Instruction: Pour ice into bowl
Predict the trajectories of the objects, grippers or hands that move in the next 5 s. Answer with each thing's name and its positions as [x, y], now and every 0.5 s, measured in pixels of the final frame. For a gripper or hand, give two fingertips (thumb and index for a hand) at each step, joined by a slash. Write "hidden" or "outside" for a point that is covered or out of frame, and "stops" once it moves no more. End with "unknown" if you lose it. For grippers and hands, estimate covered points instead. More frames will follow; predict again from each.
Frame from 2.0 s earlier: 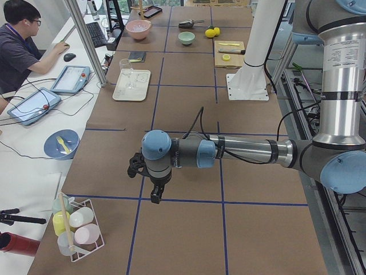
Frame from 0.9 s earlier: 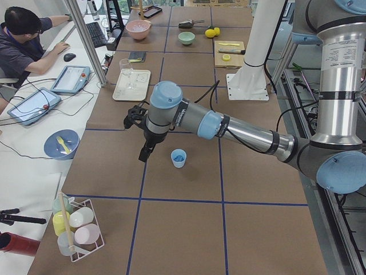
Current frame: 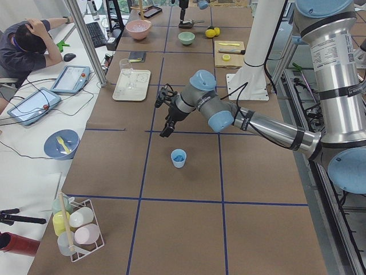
green bowl: [186, 38] [186, 38] [186, 38] [187, 38] [188, 38] [184, 47] [180, 57] [181, 69] [180, 82] [180, 90] [181, 95]
right gripper: [162, 136]/[165, 134] [168, 138]/[168, 136] [175, 140]/[171, 138] [184, 141]/[179, 139] [193, 141]/[188, 139] [196, 151]/[190, 149] [198, 161]/[193, 158] [195, 165]/[189, 160] [192, 165]/[187, 160] [189, 167]/[185, 159] [185, 169]/[182, 158]
left gripper: [182, 21]/[182, 19] [184, 28]/[185, 26] [186, 35]/[187, 33] [187, 37]/[188, 34] [188, 36]/[188, 34] [185, 45]/[185, 43] [181, 54]/[181, 52] [183, 65]/[183, 63] [183, 78]/[183, 76] [182, 85]/[182, 83] [182, 91]/[182, 89]
hand on the left: [27, 27]/[27, 20] [26, 35]/[24, 27] [25, 42]/[21, 34] [25, 45]/[20, 36] stops

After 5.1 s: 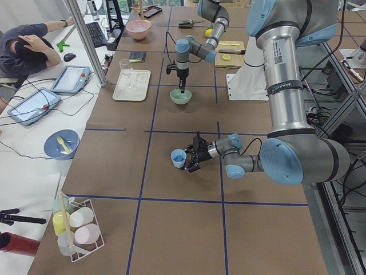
light blue cup: [178, 158] [176, 155] [174, 151] [172, 135] [170, 115] [169, 97] [173, 97] [176, 97] stops
right gripper: [184, 169]/[181, 158] [180, 164]/[178, 154] [177, 159]/[175, 150] [174, 142]/[173, 133] [172, 120]/[172, 112] [170, 101]/[171, 94] [174, 102]/[173, 93] [178, 102]/[175, 92] stops
left gripper: [182, 93]/[182, 91] [179, 88]/[180, 86] [176, 84]/[178, 80] [176, 78]/[177, 75] [176, 71]/[177, 68] [176, 66]/[177, 63] stops

